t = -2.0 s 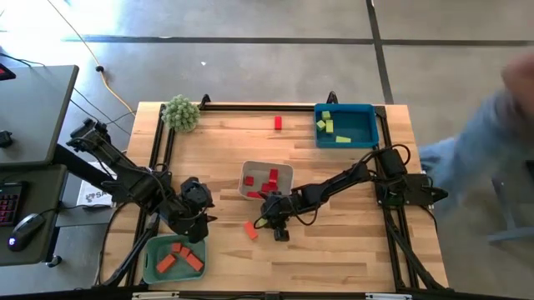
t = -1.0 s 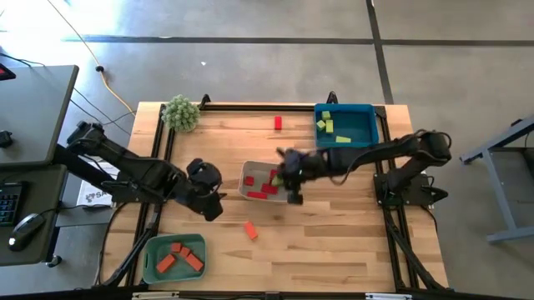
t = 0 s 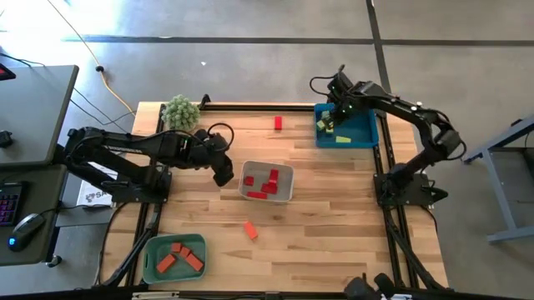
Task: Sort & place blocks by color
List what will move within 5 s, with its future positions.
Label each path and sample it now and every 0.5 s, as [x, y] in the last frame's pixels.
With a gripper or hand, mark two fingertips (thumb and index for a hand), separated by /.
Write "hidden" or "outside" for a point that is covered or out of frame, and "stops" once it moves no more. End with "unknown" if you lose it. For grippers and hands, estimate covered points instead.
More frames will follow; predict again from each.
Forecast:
light green cube: [330, 124] [330, 126] [348, 134] [352, 134] [352, 134] [352, 134] [352, 134] [352, 134] [352, 134] [352, 134] hidden
orange rectangular block: [250, 230] [250, 230] [250, 230] [250, 230] [250, 230] [251, 231] [252, 232] hidden hidden hidden [182, 253]
robot's left gripper: [225, 152]/[230, 161] [236, 161]/[240, 171] [244, 186]/[243, 197] [249, 206]/[243, 216] [256, 219]/[249, 228] [255, 226]/[247, 234] [255, 226]/[247, 233] [253, 228]/[248, 232] [248, 222]/[246, 227] [209, 229]/[208, 234] [179, 245]/[178, 253]
robot's right gripper: [333, 118]/[337, 116] [335, 124]/[339, 121] [333, 131]/[342, 126] [327, 132]/[336, 127] [321, 139]/[330, 134] [319, 141]/[329, 136] [319, 141]/[328, 136] [318, 140]/[327, 135] [317, 140]/[326, 135] [313, 146]/[322, 140] [312, 148]/[321, 142]

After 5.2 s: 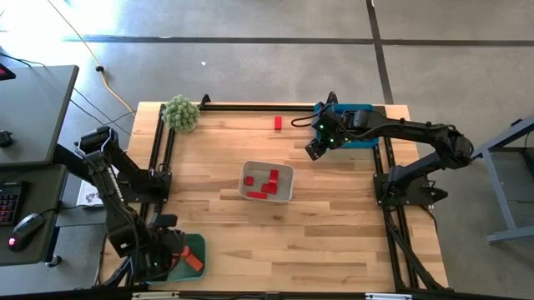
orange rectangular block: [182, 253] [182, 254] [186, 253] [193, 251] stops
robot's left gripper: [178, 247]/[177, 257] [175, 250]/[173, 259] [184, 248]/[184, 258] [197, 235]/[198, 245] [217, 184]/[220, 193] [215, 137]/[221, 144] [205, 119]/[212, 124] [197, 110]/[204, 114] [201, 95]/[208, 101] stops
robot's right gripper: [312, 148]/[321, 142] [312, 148]/[321, 142] [310, 147]/[319, 141] [302, 143]/[309, 136] [286, 112]/[293, 104] [290, 76]/[297, 67] [286, 66]/[294, 58] [277, 81]/[286, 77] [270, 100]/[280, 100] [271, 118]/[281, 118] [274, 125]/[283, 125]

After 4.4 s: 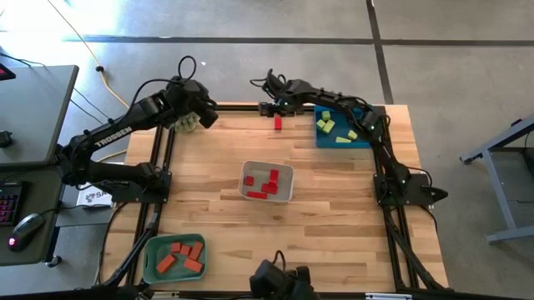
red rectangular block: [278, 122] [278, 121] [278, 120] [273, 125] [263, 142] [260, 166] [257, 175] [254, 184] stops
robot's left gripper: [201, 93]/[208, 99] [203, 94]/[209, 101] [206, 97]/[212, 104] [209, 98]/[216, 104] [215, 107]/[221, 112] [223, 125]/[227, 130] [213, 132]/[216, 139] [200, 131]/[202, 138] [199, 148]/[200, 155] [205, 155]/[205, 162] [209, 153]/[210, 160]
robot's right gripper: [270, 115]/[280, 115] [273, 124]/[283, 124] [277, 129]/[282, 128] [269, 119]/[272, 116] [267, 148]/[267, 144] [264, 170]/[263, 166] [269, 182]/[270, 175] [260, 185]/[263, 174] [261, 185]/[263, 173] [267, 178]/[269, 166] [299, 147]/[301, 134]

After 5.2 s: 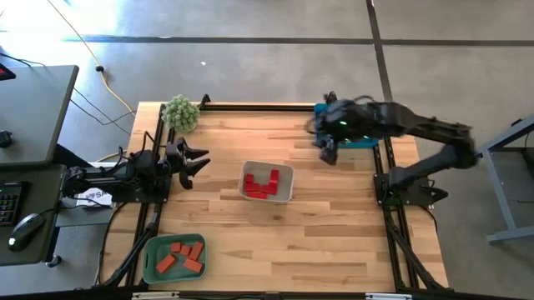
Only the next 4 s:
human hand: outside outside outside outside outside outside outside [2, 242]/[13, 235] [9, 228]/[26, 217]
robot's right gripper: [311, 144]/[314, 131] [328, 153]/[332, 142] [334, 161]/[338, 151] [339, 161]/[342, 152] [336, 164]/[339, 156] stops

